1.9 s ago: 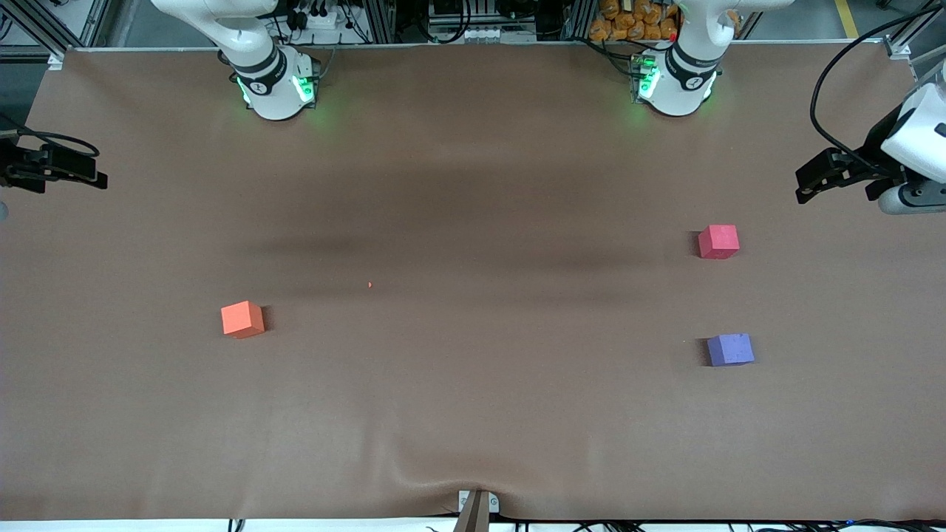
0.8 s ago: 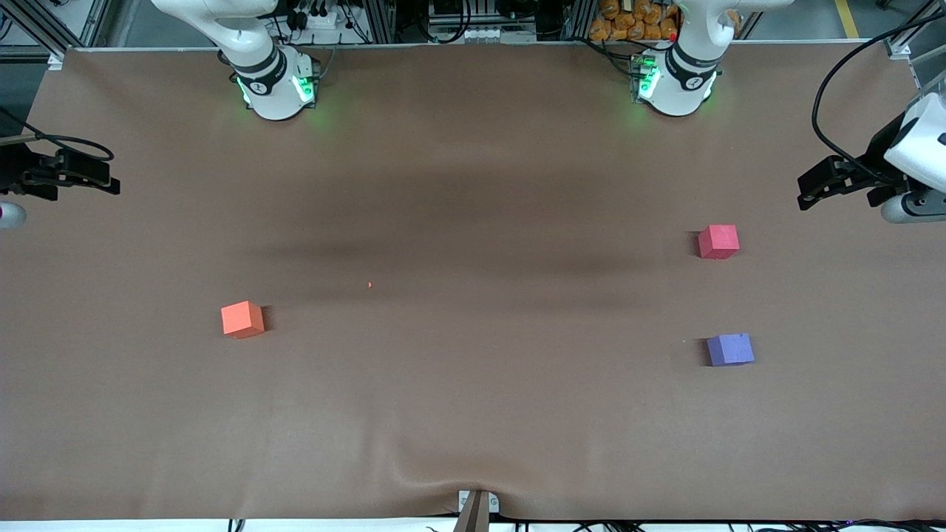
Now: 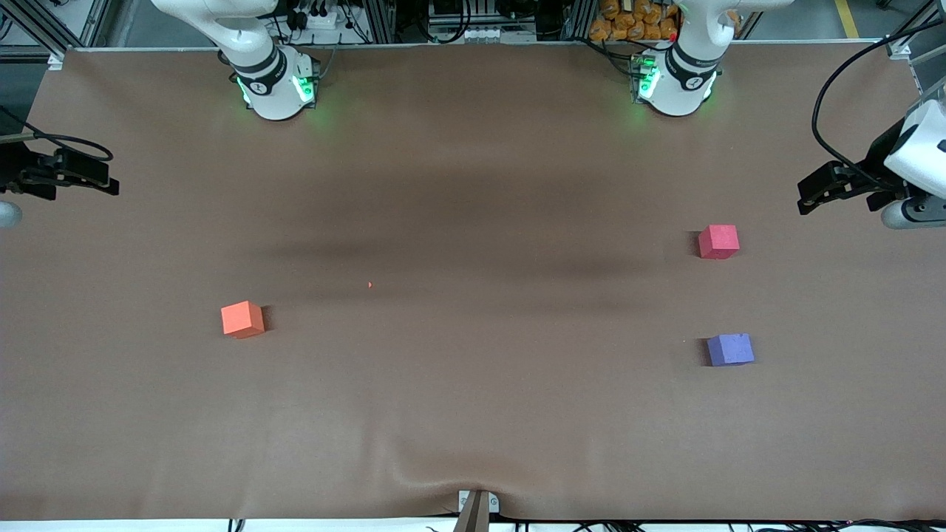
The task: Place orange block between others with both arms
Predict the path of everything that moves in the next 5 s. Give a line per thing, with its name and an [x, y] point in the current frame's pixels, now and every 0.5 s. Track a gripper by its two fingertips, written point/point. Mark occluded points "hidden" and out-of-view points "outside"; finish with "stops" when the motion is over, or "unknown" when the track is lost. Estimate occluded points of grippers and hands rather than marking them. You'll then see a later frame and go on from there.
orange block: [242, 319] [242, 319] [242, 319] [242, 319] [242, 319] [242, 319] [247, 325] [256, 334] [264, 344] [331, 323] [413, 294]
robot's left gripper: [804, 209]/[867, 205] [800, 213]/[863, 209] [800, 213]/[862, 209] [803, 213]/[866, 209] [802, 216]/[865, 212] [803, 218]/[866, 214] [793, 232]/[854, 228] stops
robot's right gripper: [57, 194]/[115, 189] [44, 191]/[104, 186] [47, 192]/[107, 187] [107, 270]/[159, 265] [178, 324]/[220, 318] [207, 331]/[246, 321] [218, 325]/[255, 316] [228, 324]/[250, 319] [241, 345]/[263, 342] [341, 315]/[363, 315] [442, 281]/[464, 282]

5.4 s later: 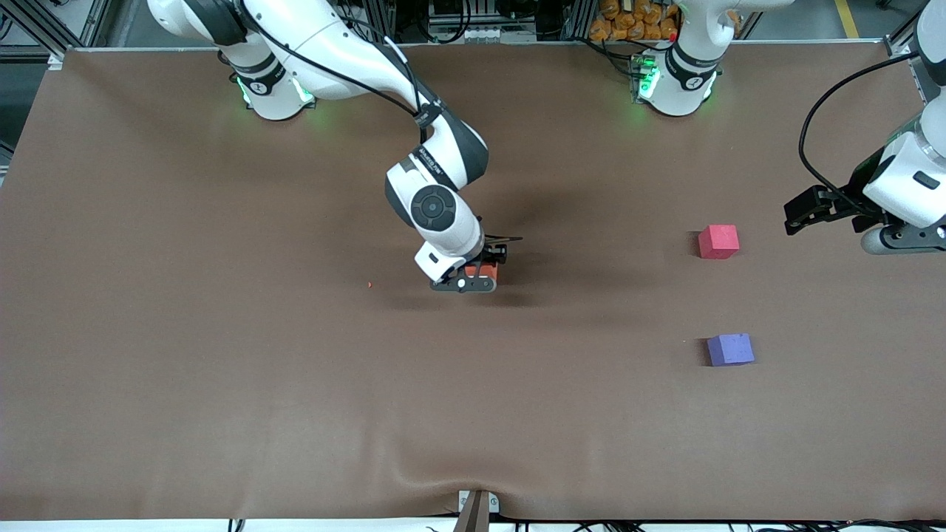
robot's left gripper: [791, 230]/[852, 226] [788, 231]/[849, 228] [761, 251]/[820, 250] [723, 267]/[780, 269] [629, 287]/[681, 284] [518, 287]/[565, 286] [483, 279]/[526, 284] [472, 272]/[512, 284] [459, 264]/[497, 278] [457, 263]/[493, 277] [462, 267]/[484, 275]
robot's right gripper: [470, 263]/[493, 262] [457, 270]/[497, 270] [383, 259]/[427, 265] [264, 225]/[312, 229] [129, 207]/[182, 208] [65, 207]/[119, 209] [56, 209]/[111, 210] [72, 210]/[126, 211] [64, 210]/[118, 212] [69, 211]/[124, 212] [84, 210]/[139, 209]

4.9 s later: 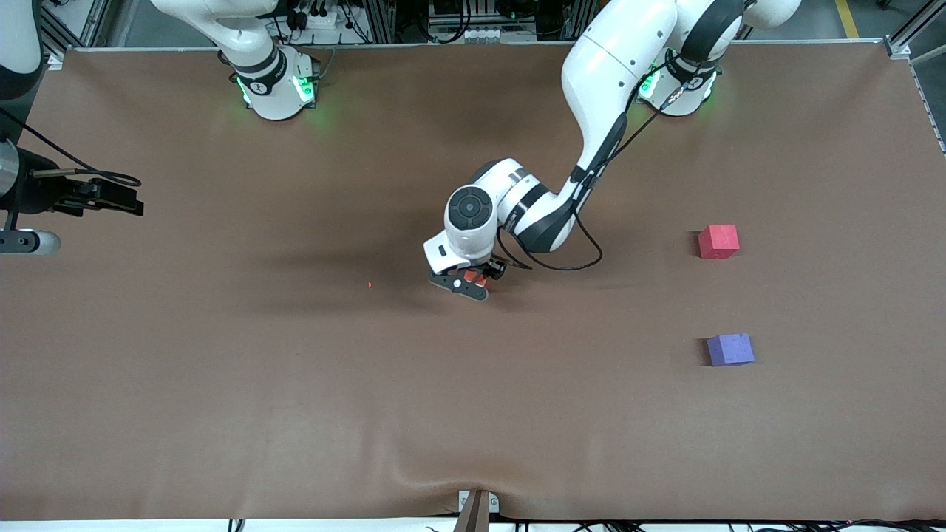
orange block: [477, 273] [568, 282] [659, 291] [731, 299] [737, 300] [737, 300] [728, 298] stops
robot's left gripper: [462, 265]/[484, 273] [504, 282]/[529, 286] [640, 293]/[668, 294] [725, 293]/[751, 291] [726, 299]/[749, 297] [723, 295]/[746, 293] [714, 293]/[736, 293] [710, 294]/[732, 294] [711, 308]/[751, 309] [764, 304]/[814, 305] [848, 274]/[909, 270]

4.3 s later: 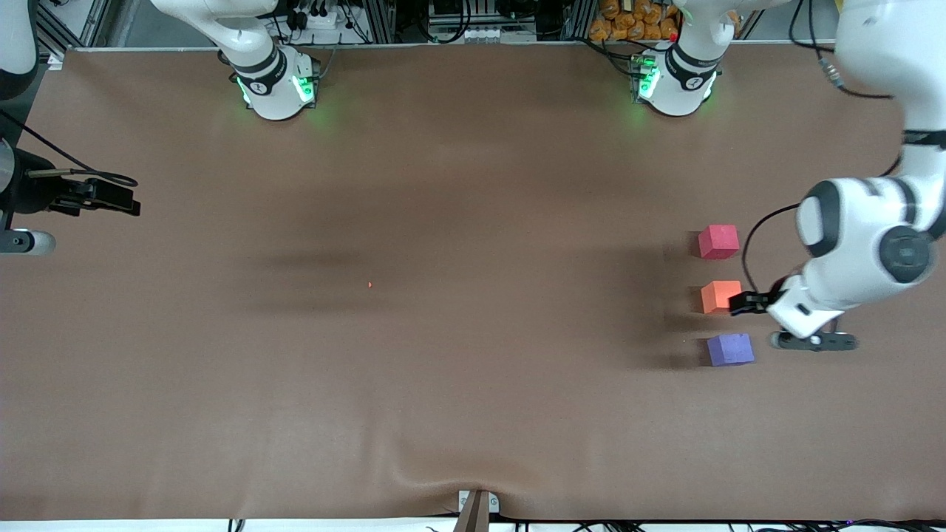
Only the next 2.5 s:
robot's left gripper: [738, 311]/[782, 312] [818, 289]/[875, 287] [876, 225]/[944, 221] [868, 168]/[933, 165] [846, 148]/[909, 143] [838, 153]/[902, 147]
robot's right gripper: [81, 210]/[136, 209] [80, 210]/[136, 209] [68, 204]/[124, 204] [58, 189]/[115, 189] [63, 190]/[120, 189] [67, 190]/[124, 189]

